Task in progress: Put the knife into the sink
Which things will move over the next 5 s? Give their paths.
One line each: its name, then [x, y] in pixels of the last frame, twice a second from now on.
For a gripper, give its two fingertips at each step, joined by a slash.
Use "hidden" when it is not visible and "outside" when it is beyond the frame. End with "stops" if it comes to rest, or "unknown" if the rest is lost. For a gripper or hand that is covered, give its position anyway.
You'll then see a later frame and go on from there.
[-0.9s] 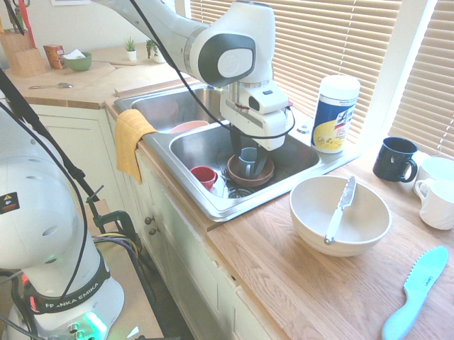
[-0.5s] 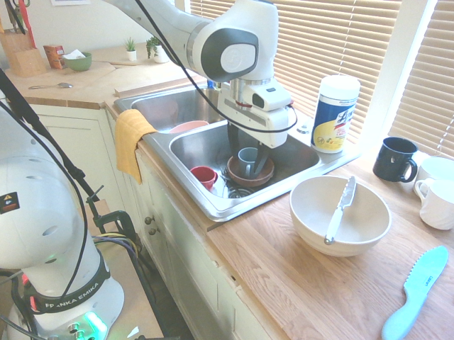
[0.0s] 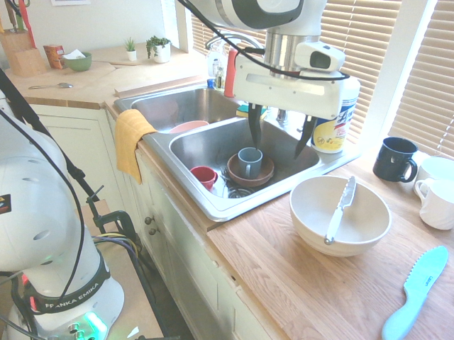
white-handled knife: [341, 208] [341, 208] [341, 208] [341, 208] [342, 208] [345, 208] [327, 173] [306, 136] [273, 136] [252, 154] [251, 176]
robot gripper: [257, 149]/[295, 158] [282, 178]/[322, 194] [308, 207]/[350, 229] [314, 213]/[348, 233] [321, 220]/[345, 236] [326, 224]/[335, 233] [310, 186]/[317, 193] [293, 145]/[299, 151] [259, 143]/[264, 150] [238, 158]/[243, 165] [235, 180]/[240, 187]

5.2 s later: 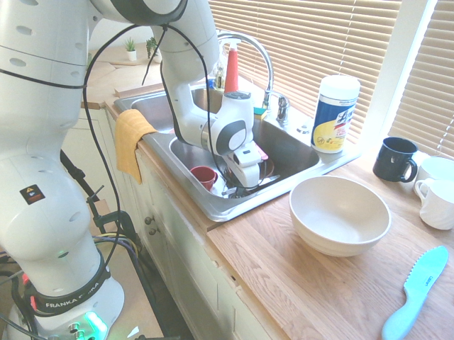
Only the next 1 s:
robot gripper: [234, 188]/[239, 195] [232, 191]/[241, 201] [229, 193]/[243, 207]

